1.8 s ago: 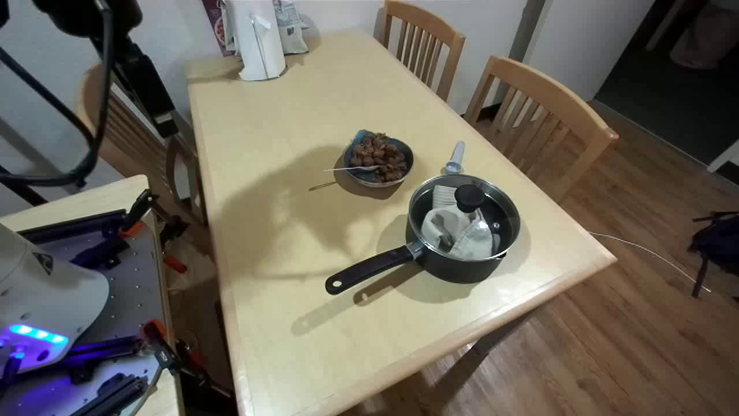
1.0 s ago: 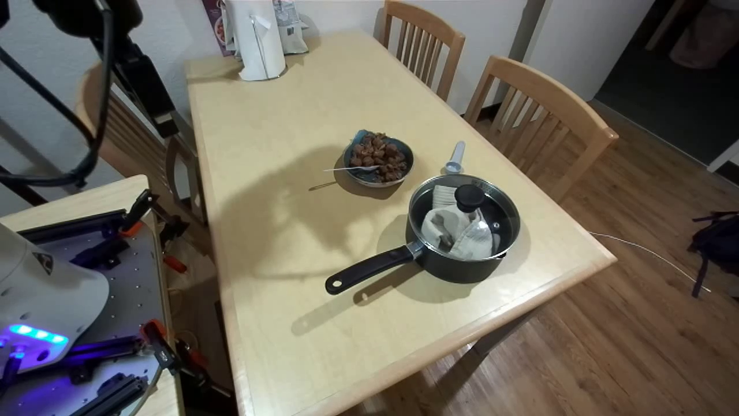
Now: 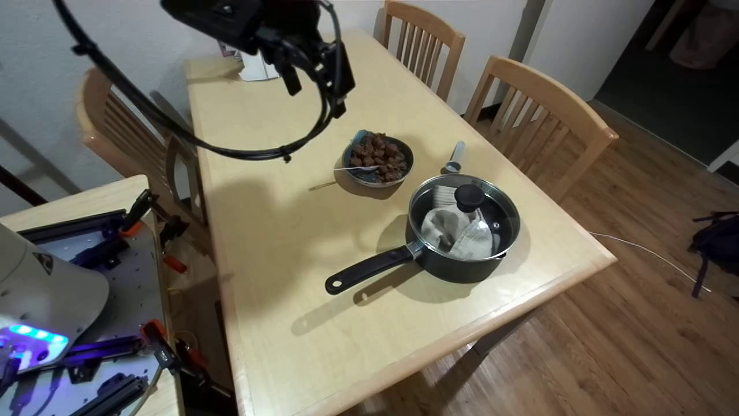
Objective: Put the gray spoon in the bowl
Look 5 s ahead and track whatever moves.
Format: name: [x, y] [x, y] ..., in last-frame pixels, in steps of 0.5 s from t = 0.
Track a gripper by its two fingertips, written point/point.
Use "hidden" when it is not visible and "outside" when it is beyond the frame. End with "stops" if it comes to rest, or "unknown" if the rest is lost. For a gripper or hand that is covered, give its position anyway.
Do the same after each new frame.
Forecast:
gripper: [337, 115]/[297, 94] [347, 112]/[307, 93] [400, 104]/[355, 94] [426, 102]/[381, 96] [428, 98]/[383, 96] [448, 110]/[405, 108] [452, 110]/[410, 108] [461, 142]/[424, 140] [467, 151]/[431, 151] stops

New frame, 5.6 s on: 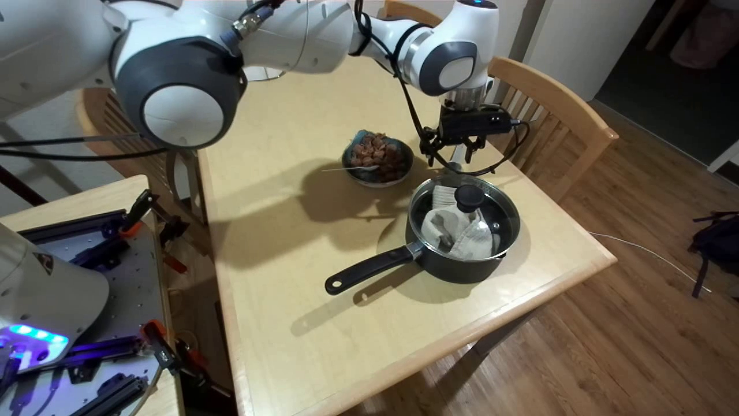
gray spoon: [455, 158] [454, 158] [453, 155] [451, 132] [425, 119] [423, 118] [411, 120] [399, 122] [390, 122] [383, 119] [377, 114]
gripper: [466, 162]/[432, 165] [459, 167]/[437, 169] [458, 165]/[442, 167] [457, 140]/[441, 143] [431, 125]/[418, 129] [429, 125]/[416, 129] [416, 130]/[406, 135] [410, 130]/[402, 136] [399, 129]/[396, 136] [395, 125]/[392, 132] [387, 118]/[383, 124]

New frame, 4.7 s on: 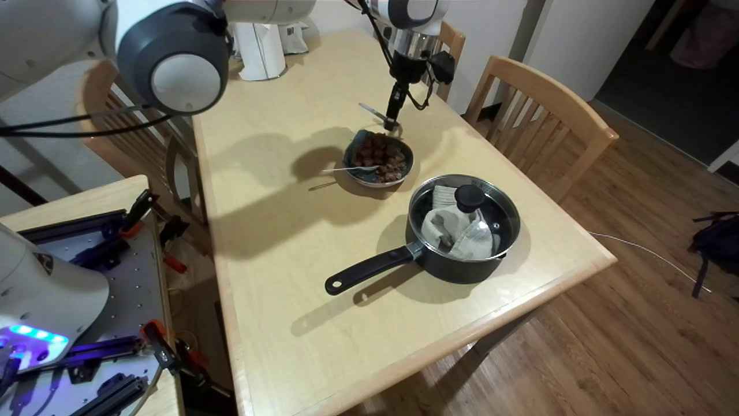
gray spoon: [381, 118] [376, 113] [375, 112] [373, 98] [369, 75] [367, 89] [363, 107] [368, 119] [367, 132] [364, 136] [362, 140]
gripper: [392, 123]/[389, 130] [386, 117]/[382, 123] [386, 118]/[381, 124] [386, 106]/[382, 112] [381, 79]/[376, 85] [376, 94]/[370, 99] [369, 115]/[359, 117] [373, 124]/[360, 126] [371, 140]/[357, 142] [370, 148]/[342, 155] [343, 105]/[313, 125]

